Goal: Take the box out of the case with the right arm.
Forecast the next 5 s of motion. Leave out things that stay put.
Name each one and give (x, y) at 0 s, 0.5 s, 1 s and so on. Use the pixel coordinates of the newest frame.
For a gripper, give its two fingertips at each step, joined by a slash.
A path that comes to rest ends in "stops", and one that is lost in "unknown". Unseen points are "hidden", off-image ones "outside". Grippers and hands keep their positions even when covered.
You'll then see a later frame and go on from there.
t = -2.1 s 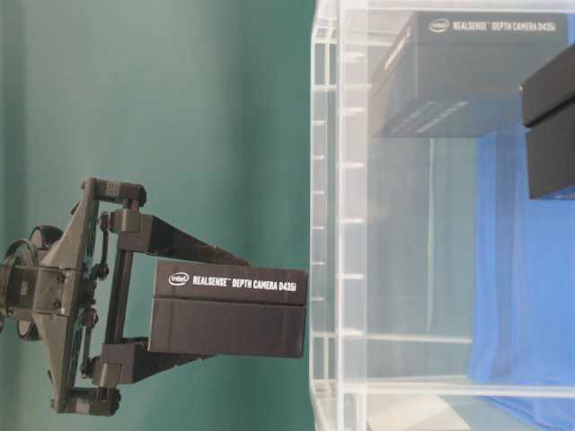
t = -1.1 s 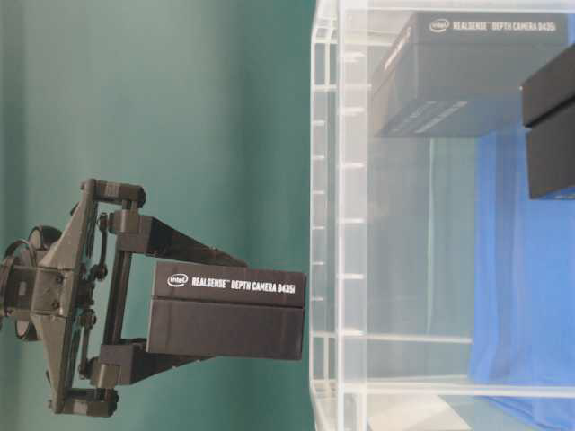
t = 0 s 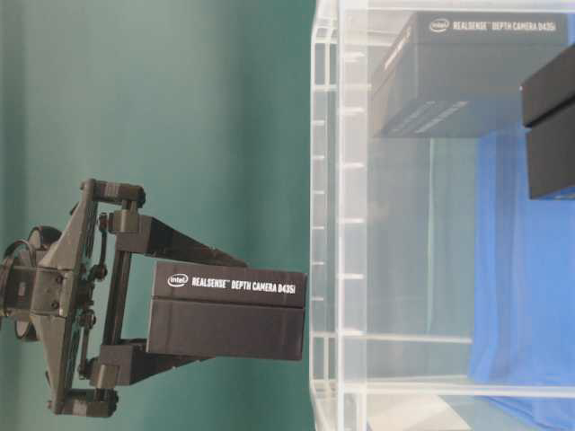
black RealSense camera box: (226, 312) (199, 324) (163, 351) (145, 365) (145, 360) (191, 346) (355, 345) (517, 356) (530, 359) (544, 365) (552, 372)
robot's right gripper: (219, 343)/(228, 268) (197, 352)/(208, 270) (172, 401)/(192, 290) outside/(171, 282) (143, 429)/(172, 284) (156, 407)/(178, 267) (351, 408)/(360, 268) outside outside outside outside/(503, 248)

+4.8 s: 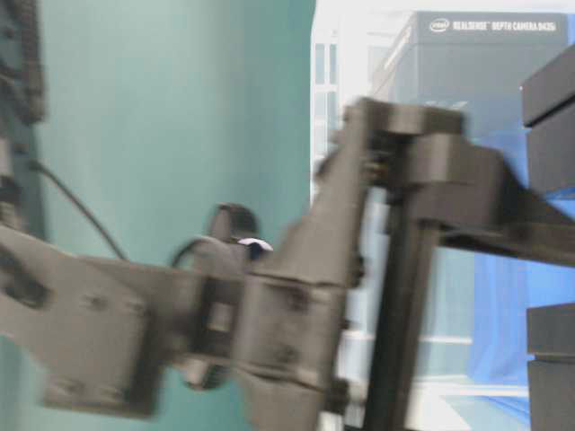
robot's right gripper: outside (315, 427)/(343, 242) (282, 400)/(301, 224) (259, 207)/(268, 24) outside outside outside outside outside outside outside

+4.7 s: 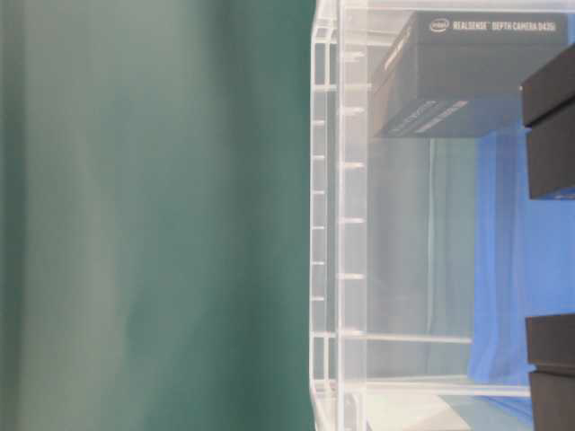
robot's right gripper: outside (257, 42)/outside (265, 141)/(274, 48) (266, 143)/(276, 48) (266, 144)/(276, 48) (269, 142)/(279, 45) (269, 142)/(279, 45) (276, 143)/(284, 45) (313, 134)/(317, 36) (391, 138)/(391, 41) (411, 138)/(411, 40)

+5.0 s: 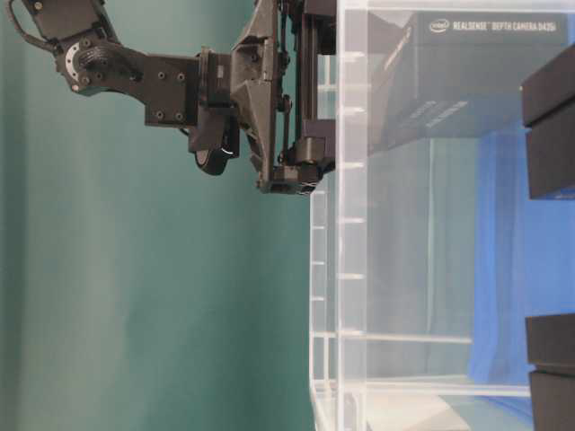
black RealSense camera box: (464, 76) (464, 76) (467, 74) (456, 68) (336, 62) (232, 68) (204, 66) (203, 66) (203, 66) (203, 63) (202, 55)
robot's right gripper: (411, 138)/(411, 40) (414, 136)/(413, 39) (415, 122)/(414, 47) (406, 120)/(405, 46) (286, 113)/(285, 39) (192, 118)/(193, 43) (167, 116)/(168, 41) stops

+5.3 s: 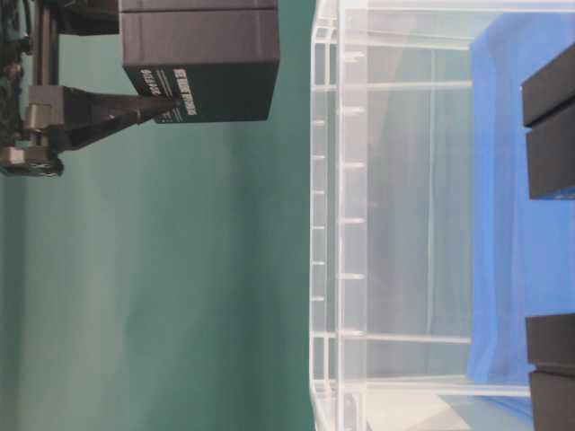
black RealSense camera box: (202, 50) (182, 30) (166, 9) hidden hidden hidden hidden hidden hidden hidden hidden
robot's right gripper: (166, 101)/(163, 25) (139, 77)/outside outside outside outside outside outside outside outside outside outside

